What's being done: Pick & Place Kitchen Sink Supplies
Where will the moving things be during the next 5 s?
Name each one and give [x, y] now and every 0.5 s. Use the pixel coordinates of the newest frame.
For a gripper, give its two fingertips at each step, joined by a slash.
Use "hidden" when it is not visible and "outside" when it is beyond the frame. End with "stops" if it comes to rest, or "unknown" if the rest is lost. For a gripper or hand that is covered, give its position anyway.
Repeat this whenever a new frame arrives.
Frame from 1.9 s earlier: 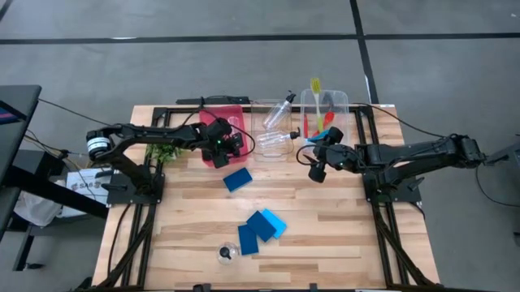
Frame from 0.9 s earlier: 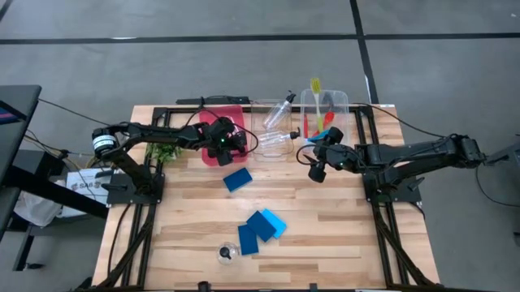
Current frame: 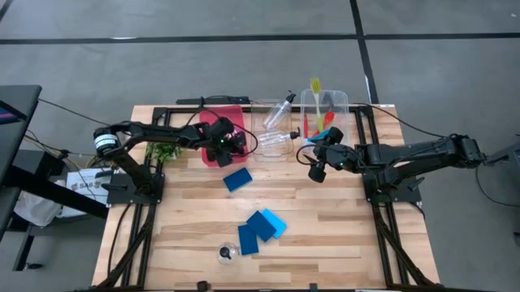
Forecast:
clear pump bottle: [235, 132] [235, 130] [234, 126] [233, 126] [233, 126] [233, 126] [233, 126] [233, 126] [233, 124] [232, 118] [235, 113]
robot's left gripper: [241, 151]/[236, 153] [240, 150]/[235, 152] [237, 147]/[237, 147] [239, 145]/[236, 146] [242, 141]/[238, 143] [243, 142]/[239, 144] [243, 140]/[238, 144] [243, 141]/[237, 144] [241, 140]/[236, 143] [241, 135]/[236, 137] [242, 130]/[238, 132]

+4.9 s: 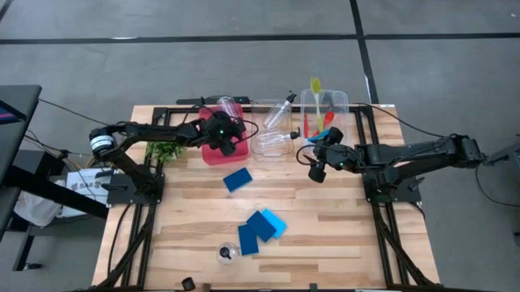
clear pump bottle: [232, 114] [244, 109] [255, 104] [264, 103] [269, 109] [268, 108] [271, 111] [272, 111] [272, 110] [269, 115] [264, 121]
robot's left gripper: [242, 131]/[237, 134] [248, 117]/[246, 121] [260, 90]/[262, 99] [274, 93]/[276, 100] [275, 93]/[277, 100] [273, 91]/[275, 98] [275, 95]/[277, 102] [274, 95]/[277, 101] [273, 97]/[276, 103] [274, 104]/[276, 110] [272, 110]/[275, 117]

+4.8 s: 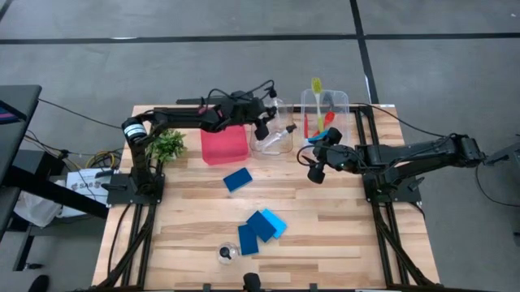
robot's left gripper: [272, 111]/[274, 118] [271, 107]/[275, 115] [271, 103]/[277, 114] [265, 114]/[265, 126] [232, 162]/[229, 173] [222, 196]/[216, 208] [210, 224]/[201, 236] [218, 231]/[210, 244] [222, 233]/[213, 247] [225, 228]/[217, 245] [227, 238]/[217, 255]
robot's right gripper: [303, 154]/[309, 141] [303, 154]/[309, 141] [303, 154]/[309, 141] [303, 154]/[309, 141] [301, 155]/[307, 141] [287, 178]/[289, 163] [282, 211]/[281, 194] [284, 219]/[282, 203] stops

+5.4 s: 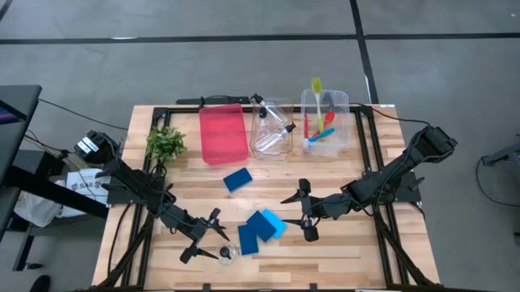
robot's left gripper: [229, 242]/[219, 259] [235, 244]/[223, 261] [235, 248]/[224, 263] [231, 253]/[223, 262] [229, 254]/[224, 259] [230, 252]/[222, 261] [233, 248]/[223, 260] [232, 248]/[223, 260] [234, 250]/[225, 261] [230, 255]/[224, 262] [230, 255]/[224, 262]

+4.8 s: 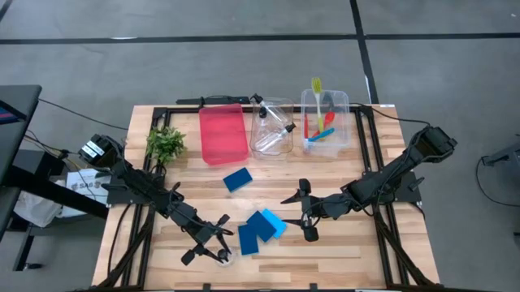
round clear pump bottle: [225, 255] [228, 251] [245, 186] [266, 140] [271, 124] [272, 126] [272, 127] [271, 128] [270, 129] [270, 130] [264, 130]
robot's left gripper: [230, 255]/[223, 263] [229, 249]/[222, 257] [240, 178]/[240, 188] [260, 127]/[260, 134] [270, 110]/[272, 114] [271, 111]/[274, 115] [272, 115]/[275, 120] [273, 118]/[276, 124] [274, 122]/[277, 130] [274, 129]/[276, 138] [270, 126]/[272, 136]
robot's right gripper: [284, 219]/[282, 202] [282, 219]/[281, 202] [296, 191]/[298, 173] [311, 159]/[316, 143] stops

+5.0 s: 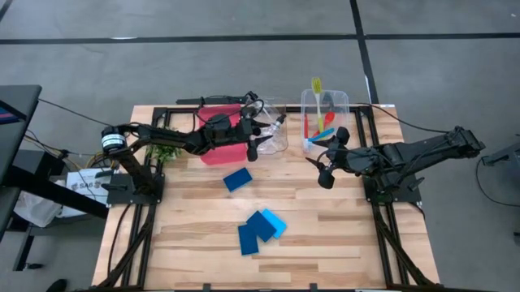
clear pump bottle: [257, 122] [257, 122] [257, 122] [251, 122] [248, 122] stops
clear pump bottle: [266, 108] [266, 108] [266, 108] [260, 108] [257, 108] [256, 108] [254, 108] stops
round clear pump bottle: [264, 130] [264, 130] [264, 130] [258, 130] [255, 131] [255, 131] stops
clear plastic bin: [266, 127] [266, 127] [266, 127] [260, 127] [257, 127] stops
robot's left gripper: [270, 126]/[272, 136] [270, 127]/[272, 138] [269, 129]/[271, 141] [260, 128]/[262, 140] [260, 129]/[262, 142] [261, 128]/[262, 140] [260, 127]/[261, 140] [257, 124]/[260, 137] [256, 122]/[259, 135] [255, 129]/[257, 142] [245, 165]/[246, 178]
robot's right gripper: [307, 158]/[313, 143] [307, 158]/[313, 143] [308, 158]/[314, 143] [307, 160]/[313, 145] [308, 160]/[313, 145] [308, 161]/[313, 146] [308, 162]/[314, 147] [302, 167]/[307, 152] [297, 167]/[302, 153] [294, 167]/[298, 152] [275, 167]/[277, 153]

